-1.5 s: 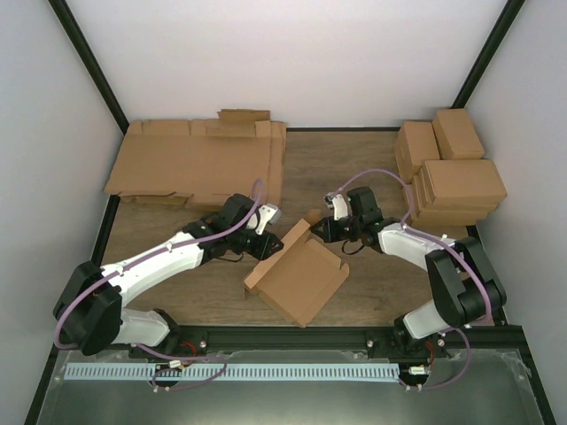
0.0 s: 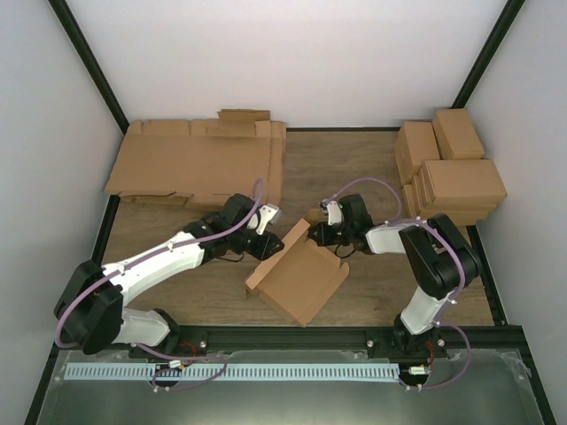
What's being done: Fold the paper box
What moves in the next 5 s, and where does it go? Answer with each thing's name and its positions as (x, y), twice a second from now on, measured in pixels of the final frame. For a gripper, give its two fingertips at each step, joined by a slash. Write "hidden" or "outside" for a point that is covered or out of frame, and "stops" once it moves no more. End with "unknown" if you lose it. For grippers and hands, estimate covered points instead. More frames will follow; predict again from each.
brown cardboard box: (299, 271) (299, 270) (299, 270) (299, 269) (299, 269) (299, 269) (302, 270) (303, 270) (304, 270) (304, 267) (310, 266)
robot's right gripper: (307, 234)/(307, 234) (305, 236)/(305, 236) (311, 230)/(312, 230) (310, 223)/(324, 218) (310, 221)/(315, 218) (313, 222)/(313, 222) (309, 226)/(309, 226) (308, 226)/(308, 226) (305, 227)/(305, 227) (300, 226)/(300, 226) (305, 231)/(305, 231)

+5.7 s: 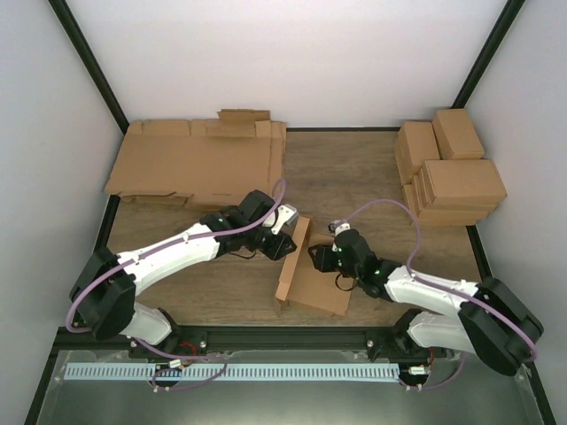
brown cardboard box: (315, 268) (316, 268) (316, 267) (316, 267) (317, 263) (317, 260) (316, 257) (316, 254) (316, 251) (316, 249) (317, 246)
robot's left gripper: (289, 245)/(295, 248) (289, 244)/(295, 247) (289, 244)/(295, 247) (292, 243)/(297, 247) (293, 241)/(297, 244) (293, 239)/(298, 243) (289, 237)/(294, 240) (286, 236)/(291, 239) (276, 232)/(285, 238) (272, 229)/(286, 236) (278, 228)/(287, 232)
robot's right gripper: (309, 249)/(322, 249) (330, 227)/(343, 228) (313, 232)/(321, 229) (306, 235)/(314, 229) (305, 230)/(311, 225) (302, 226)/(307, 222) (298, 224)/(307, 216) (294, 221)/(299, 215) (298, 216)/(299, 214) (299, 221)/(303, 218) (294, 215)/(301, 210)

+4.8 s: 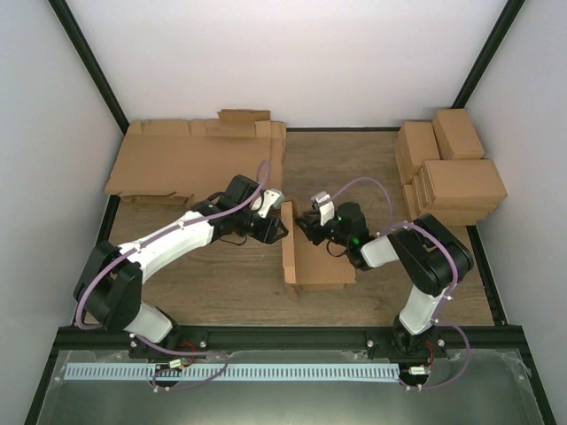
brown cardboard box: (316, 247) (317, 247) (318, 254) (315, 265) (313, 269) (313, 270) (313, 269) (314, 268) (315, 267) (315, 265) (311, 263)
robot's left gripper: (277, 228)/(286, 233) (279, 227)/(287, 230) (282, 232)/(288, 235) (282, 244)/(286, 248) stops
robot's right gripper: (296, 220)/(303, 214) (296, 210)/(296, 210) (300, 221)/(300, 221) (301, 235)/(301, 235) (290, 257)/(294, 255) (309, 249)/(317, 244) (324, 220)/(330, 217) (306, 226)/(312, 221) (300, 232)/(308, 225) (294, 233)/(302, 224) (291, 231)/(294, 227)

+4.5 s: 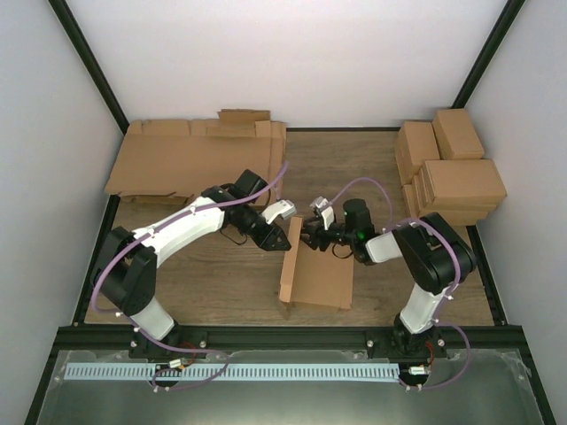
brown cardboard box: (315, 265) (311, 263) (306, 261) (302, 256) (303, 252) (304, 252) (305, 254) (305, 256) (307, 257) (308, 257) (305, 249)
robot's left gripper: (285, 244)/(289, 248) (286, 245)/(289, 249) (281, 229)/(293, 240) (244, 213)/(269, 229) (227, 232)/(254, 240) (246, 221)/(261, 227) (254, 219)/(270, 228) (263, 220)/(264, 220) (264, 225)/(265, 225) (266, 223)/(267, 224) (253, 219)/(283, 230)
robot's right gripper: (294, 233)/(301, 224) (292, 230)/(294, 227) (304, 223)/(305, 222) (329, 223)/(330, 223) (338, 226)/(339, 226) (338, 235)/(339, 235) (337, 240)/(338, 240) (335, 235)/(336, 236) stops

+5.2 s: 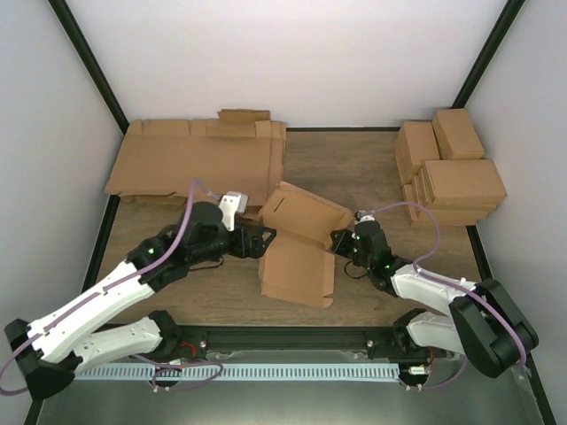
brown cardboard box: (304, 244) (305, 240) (297, 228) (279, 242) (284, 239) (285, 234) (290, 234) (296, 234) (294, 230) (289, 230) (283, 231)
robot's left gripper: (248, 227)/(277, 233) (267, 250)/(275, 251) (268, 232)/(269, 232) (254, 240)/(255, 240) (252, 241)/(260, 244) (254, 236)/(275, 245) (262, 238)/(271, 242) (261, 239)/(266, 241) (262, 240)/(262, 241) (252, 236)/(252, 236) (248, 238)/(249, 238)
robot's right gripper: (333, 233)/(334, 233) (332, 229)/(333, 229) (318, 245)/(333, 251) (322, 261)/(341, 262) (321, 244)/(342, 244) (320, 234)/(340, 233) (337, 208)/(357, 210) (335, 214)/(356, 216) (337, 225)/(360, 226) (346, 219)/(370, 222) (336, 209)/(353, 210)

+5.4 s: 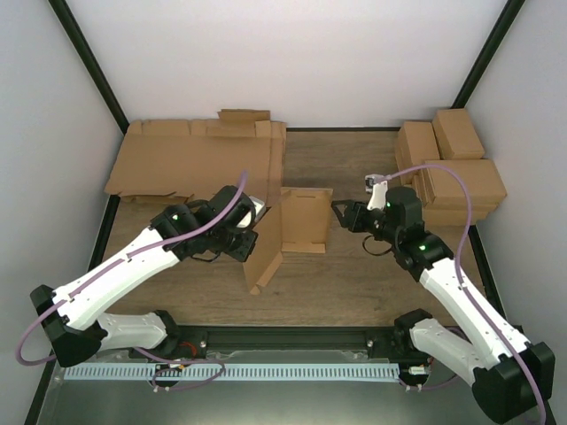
brown cardboard box: (284, 233) (288, 236) (290, 236) (290, 236) (289, 236) (291, 237) (291, 237) (291, 237) (291, 237) (291, 239) (291, 243)
robot's right gripper: (333, 203)/(346, 204) (328, 208)/(340, 208) (326, 221)/(340, 221) (339, 211)/(357, 210) (336, 207)/(350, 207) (344, 199)/(358, 199) (332, 207)/(346, 206) (336, 210)/(355, 208) (333, 179)/(355, 173) (309, 199)/(317, 196) (303, 220)/(312, 214)

